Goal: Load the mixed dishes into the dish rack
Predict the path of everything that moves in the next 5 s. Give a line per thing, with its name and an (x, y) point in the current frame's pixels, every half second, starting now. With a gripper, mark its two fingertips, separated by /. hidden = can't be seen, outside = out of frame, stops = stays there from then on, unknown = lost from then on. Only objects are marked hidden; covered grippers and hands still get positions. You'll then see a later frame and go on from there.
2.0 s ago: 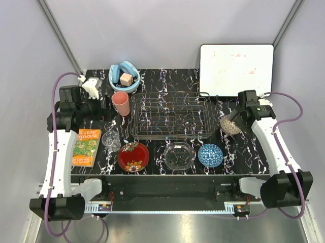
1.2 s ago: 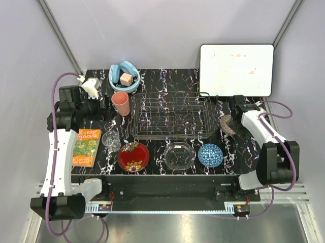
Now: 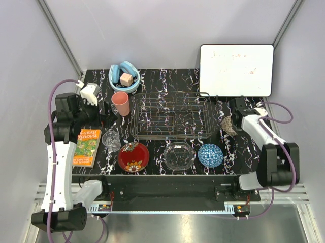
brown patterned bowl: (232, 125) hidden hidden (201, 107) stops
blue patterned bowl: (210, 155) (210, 155) (210, 155) (210, 155) (210, 155) (210, 155) (210, 155) (210, 155) (210, 155) (209, 152) (215, 133)
right gripper: (233, 127)/(237, 132) (213, 113)/(218, 118) (202, 105)/(206, 103) (196, 106)/(201, 102) (193, 107)/(199, 103) (196, 107)/(202, 107) (206, 112)/(212, 126) (211, 155)/(221, 165) (212, 157)/(221, 166) (212, 152)/(217, 161) (216, 133)/(221, 141)

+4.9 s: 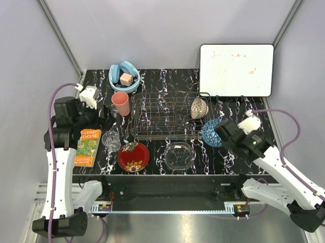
blue patterned bowl: (215, 133) hidden hidden hidden (201, 123) hidden (201, 125) stops
left gripper: (105, 105)/(114, 119) (105, 105)/(114, 119) (105, 105)/(114, 119) (105, 105)/(114, 119) (105, 105)/(114, 119) (105, 105)/(114, 119) (105, 105)/(114, 119) (105, 105)/(114, 119) (105, 105)/(114, 120) (108, 110)/(114, 125) (111, 114)/(115, 128)
right gripper: (218, 135)/(223, 143) (196, 117)/(200, 121) (196, 120)/(201, 122) (194, 124)/(200, 125) (193, 123)/(199, 123) (191, 124)/(199, 128) (190, 123)/(199, 132) (189, 122)/(199, 132) (190, 118)/(199, 133) (194, 122)/(194, 140) (197, 135)/(193, 153)

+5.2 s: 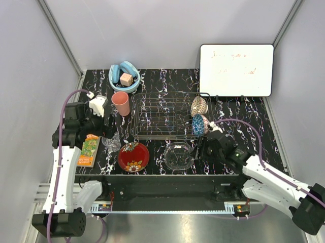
clear glass plate: (179, 156) (179, 156) (177, 156) (175, 153) (172, 119) (178, 100) (181, 97) (179, 103) (179, 102) (183, 103) (184, 106)
right gripper: (198, 141)/(193, 158) (195, 149)/(191, 161) (193, 154)/(191, 162) (192, 152)/(190, 157) (186, 121)/(188, 126) (186, 104)/(188, 104) (188, 100)/(190, 95) (186, 106)/(188, 101) (186, 105)/(189, 101) (186, 108)/(191, 97) (186, 113)/(193, 101)

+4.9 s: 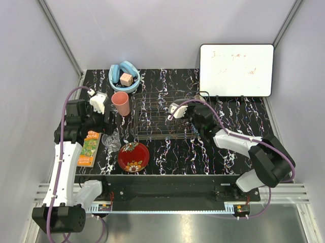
clear glass plate: (185, 105) (182, 110) stops
red floral plate: (134, 157) (134, 157) (134, 157) (134, 157) (133, 157) (133, 157) (127, 159) (126, 159) (126, 159) (127, 159) (130, 157)
left gripper: (112, 112)/(115, 126) (111, 112)/(115, 126) (109, 110)/(113, 125) (110, 121)/(107, 137) (111, 134)/(105, 149) (112, 136)/(103, 151) (112, 137)/(103, 151) (113, 139)/(104, 153) (115, 151)/(110, 161) (121, 154)/(117, 164) (127, 151)/(123, 162)
right gripper: (187, 112)/(192, 100) (182, 117)/(193, 104) (171, 127)/(181, 139) (163, 137)/(165, 158) (151, 142)/(152, 162) (148, 144)/(148, 162) (147, 146)/(147, 161) (150, 149)/(150, 163) (152, 153)/(152, 169) (160, 153)/(162, 171) (170, 153)/(171, 171)

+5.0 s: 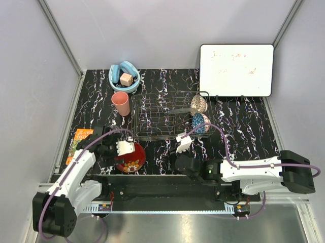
red floral plate: (130, 157) (130, 157) (130, 157) (131, 157) (136, 157) (145, 157) (151, 157) (154, 156) (155, 156) (154, 156) (154, 152)
left gripper: (127, 151)/(123, 162) (135, 147)/(131, 158) (127, 156)/(122, 167) (123, 148)/(117, 158) (129, 148)/(123, 157) (138, 149)/(133, 157) (143, 148)/(138, 157) (148, 147)/(143, 156) (151, 147)/(146, 156) (152, 148)/(147, 158) (148, 144)/(144, 159)
right gripper: (171, 153)/(172, 171) (170, 153)/(171, 171) (172, 153)/(173, 171) (175, 153)/(175, 171) (175, 153)/(175, 171) (174, 152)/(173, 169) (168, 149)/(167, 165) (168, 148)/(167, 162) (171, 149)/(170, 163) (170, 149)/(170, 162) (169, 146)/(169, 157)

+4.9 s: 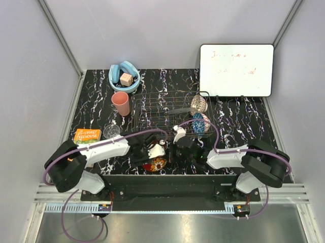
red floral plate: (153, 156) (155, 141) (166, 129) (180, 123) (182, 122) (181, 122) hidden (182, 120) stops
left gripper: (153, 147)/(149, 162) (131, 134)/(125, 149) (119, 129)/(113, 144) (119, 122)/(114, 141) (120, 105)/(115, 126) (120, 105)/(116, 126) (121, 109)/(116, 129) (119, 113)/(114, 132) (114, 119)/(109, 134) (111, 126)/(106, 134) (109, 125)/(104, 129)
right gripper: (169, 149)/(169, 161) (167, 137)/(170, 145) (171, 127)/(175, 133) (179, 123)/(181, 128) (181, 122)/(183, 127) (180, 120)/(182, 125) (181, 117)/(183, 125) (180, 116)/(183, 128) (181, 114)/(186, 130) (186, 118)/(190, 133) (184, 120)/(188, 135)

